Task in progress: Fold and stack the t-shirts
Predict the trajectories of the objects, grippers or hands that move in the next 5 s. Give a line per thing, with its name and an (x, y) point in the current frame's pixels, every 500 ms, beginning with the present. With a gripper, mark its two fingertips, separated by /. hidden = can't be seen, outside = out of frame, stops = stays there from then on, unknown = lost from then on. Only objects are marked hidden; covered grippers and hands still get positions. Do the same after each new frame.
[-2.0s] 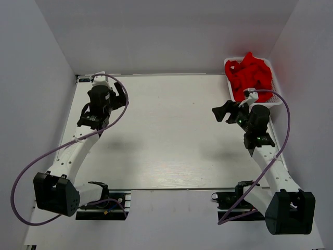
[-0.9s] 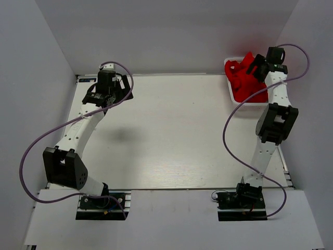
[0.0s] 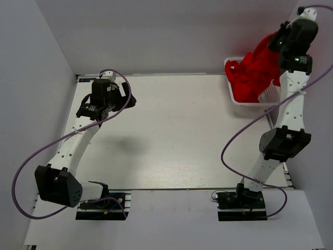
red t-shirt: (261, 64) (212, 43) (160, 126) (159, 125) (158, 124) (159, 123) (161, 116) (162, 85) (165, 81) (174, 121) (169, 128)
robot's left gripper: (119, 104)/(135, 100) (120, 102)/(137, 99) (115, 107)/(132, 102) (111, 138)/(127, 131) (109, 152)/(124, 144) (122, 141)/(122, 141) (115, 116)/(115, 116) (80, 67)/(80, 67) (34, 50)/(34, 50) (82, 58)/(82, 58) (100, 101)/(114, 95)
robot's right gripper: (270, 38)/(270, 38) (229, 12)/(229, 12) (186, 109)/(197, 110) (199, 107)/(213, 108) (192, 126)/(205, 125) (188, 129)/(198, 128) (197, 109)/(197, 109) (240, 48)/(240, 48) (305, 31)/(305, 31) (249, 50)/(249, 50) (200, 88)/(215, 88)

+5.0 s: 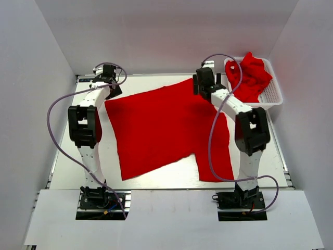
red t-shirt: (169, 128) (170, 125) (170, 125) (168, 118) (167, 111) (167, 111) (167, 111) (167, 111) (167, 111) (172, 120) (172, 120)
robot's left gripper: (101, 101)/(114, 95) (104, 107)/(119, 101) (116, 122)/(130, 117) (120, 110)/(133, 104) (116, 104)/(130, 99) (104, 148)/(118, 138) (108, 153)/(119, 144) (116, 150)/(116, 150) (118, 153)/(118, 153) (114, 160)/(118, 157) (108, 153)/(117, 146)
robot's right gripper: (201, 89)/(216, 89) (202, 97)/(218, 98) (199, 120)/(214, 121) (191, 117)/(205, 118) (191, 102)/(206, 103) (211, 136)/(227, 140) (210, 155)/(225, 159) (209, 155)/(221, 158) (213, 154)/(213, 154) (218, 168)/(218, 168) (218, 167)/(218, 167)

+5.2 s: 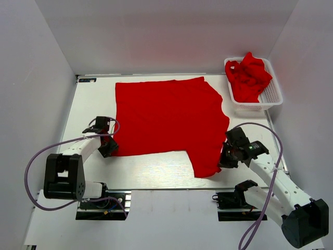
red t-shirt: (172, 120) (172, 119) (170, 116) (169, 110) (168, 107) (168, 105) (168, 104) (168, 104) (168, 105) (168, 114) (169, 136)
robot's left gripper: (110, 155)/(116, 151) (115, 152)/(115, 152) (121, 133)/(121, 133) (117, 120)/(117, 120) (115, 113)/(115, 113) (116, 108)/(116, 108) (108, 113)/(119, 105) (102, 108)/(114, 99) (120, 120)/(133, 113) (121, 133)/(134, 126) (113, 143)/(128, 135)
robot's right gripper: (218, 165)/(218, 165) (219, 164)/(219, 164) (212, 134)/(212, 134) (215, 111)/(215, 111) (213, 100)/(213, 100) (207, 88)/(207, 88) (203, 88)/(204, 89) (198, 89)/(210, 91) (202, 114)/(215, 117) (203, 128)/(216, 132) (205, 143)/(219, 148)

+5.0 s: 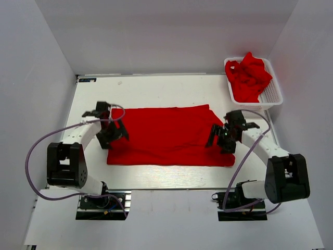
red t-shirt: (169, 136) (169, 136) (169, 136) (169, 136) (169, 136) (169, 136) (169, 136) (169, 136) (169, 134) (170, 138) (172, 143)
robot's left gripper: (113, 148)/(128, 140) (108, 106)/(121, 98) (107, 114)/(117, 109) (110, 115)/(113, 113) (113, 113)/(113, 113) (113, 113)/(113, 113) (113, 113)/(113, 113) (114, 112)/(114, 112) (110, 107)/(110, 107) (107, 125)/(107, 125) (107, 139)/(107, 139)
robot's right gripper: (206, 146)/(220, 152) (201, 94)/(214, 97) (202, 98)/(212, 99) (203, 104)/(209, 105) (203, 104)/(203, 104) (202, 104)/(206, 104) (202, 107)/(206, 108) (203, 107)/(203, 107) (206, 98)/(206, 98) (213, 113)/(213, 113) (217, 130)/(217, 130)

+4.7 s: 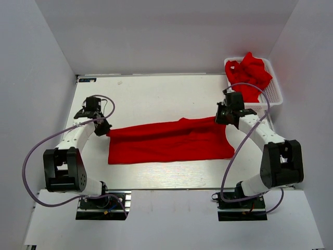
robot's left gripper: (107, 132)/(107, 132) (107, 142)/(107, 142) (96, 155)/(110, 144) (100, 131)/(114, 121) (102, 134)/(116, 125) (103, 137)/(117, 128) (103, 137)/(117, 128) (103, 140)/(117, 131) (103, 141)/(117, 132) (103, 141)/(118, 132) (110, 138)/(123, 129)
robot's right gripper: (216, 120)/(216, 120) (217, 135)/(218, 135) (213, 140)/(227, 144) (206, 118)/(217, 120) (203, 123)/(210, 124) (203, 124)/(203, 124) (205, 121)/(205, 121) (211, 138)/(211, 138) (217, 146)/(217, 146) (215, 159)/(225, 161) (207, 139)/(222, 142)

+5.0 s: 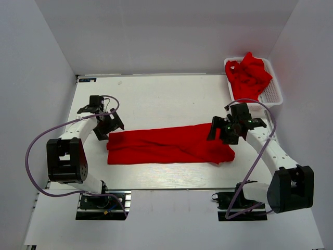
red t-shirt: (172, 145) (168, 136) (163, 128) (164, 129) (167, 131) (169, 129) (172, 122) (174, 116) stops
robot's left gripper: (110, 138)/(123, 129) (119, 145)/(132, 137) (128, 157)/(144, 153) (148, 177)/(165, 178) (160, 142)/(176, 145) (113, 122)/(128, 115) (109, 127)/(123, 119) (107, 132)/(122, 125) (129, 133)/(144, 129) (151, 155)/(166, 156) (156, 158)/(168, 160)
robot's right gripper: (207, 139)/(222, 142) (200, 137)/(213, 142) (184, 97)/(195, 101) (164, 88)/(172, 93) (170, 84)/(181, 87) (170, 95)/(183, 96) (167, 118)/(181, 117) (172, 99)/(185, 100) (179, 101)/(192, 100) (193, 153)/(207, 155) (191, 156)/(202, 159)

